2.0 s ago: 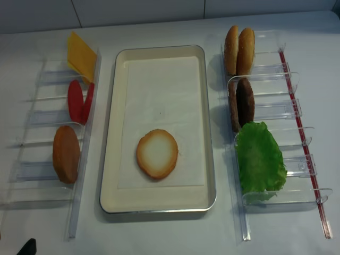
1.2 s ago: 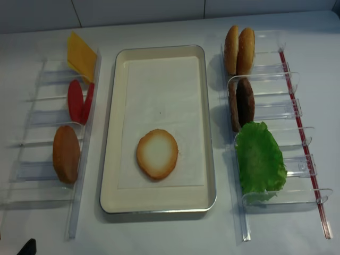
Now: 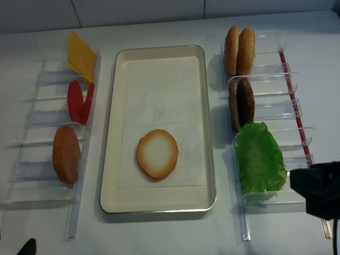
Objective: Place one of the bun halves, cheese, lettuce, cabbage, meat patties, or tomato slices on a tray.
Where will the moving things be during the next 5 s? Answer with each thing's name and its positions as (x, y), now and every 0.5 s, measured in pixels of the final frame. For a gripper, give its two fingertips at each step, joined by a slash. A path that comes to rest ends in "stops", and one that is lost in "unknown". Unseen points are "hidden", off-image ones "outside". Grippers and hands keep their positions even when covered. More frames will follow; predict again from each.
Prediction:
round green lettuce leaf: (260, 159) (260, 159) (260, 159) (260, 159) (259, 158) (240, 139) (222, 125) (192, 126) (150, 137) (137, 145) (143, 148)
right gripper: (291, 176)/(308, 204) (274, 160)/(288, 176) (261, 154)/(277, 168) (257, 152)/(273, 161) (262, 148)/(265, 152) (245, 127)/(248, 131) (226, 113)/(229, 118) (192, 113)/(195, 118) (146, 121)/(150, 127) (129, 130)/(133, 134) (133, 135)/(137, 138)

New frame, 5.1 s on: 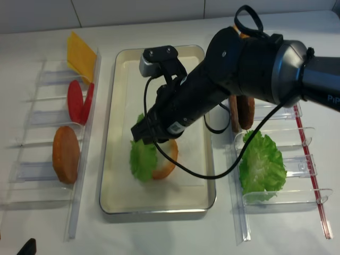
round green lettuce leaf: (144, 148) (148, 150) (152, 152) (155, 153) stops
right gripper: (134, 136)/(138, 139) (139, 139)/(144, 141) (145, 142)/(149, 144) (151, 145)/(160, 146) (158, 149)/(178, 149) (166, 138)/(183, 136) (211, 81)/(224, 86) (284, 48)/(294, 58) outside outside outside

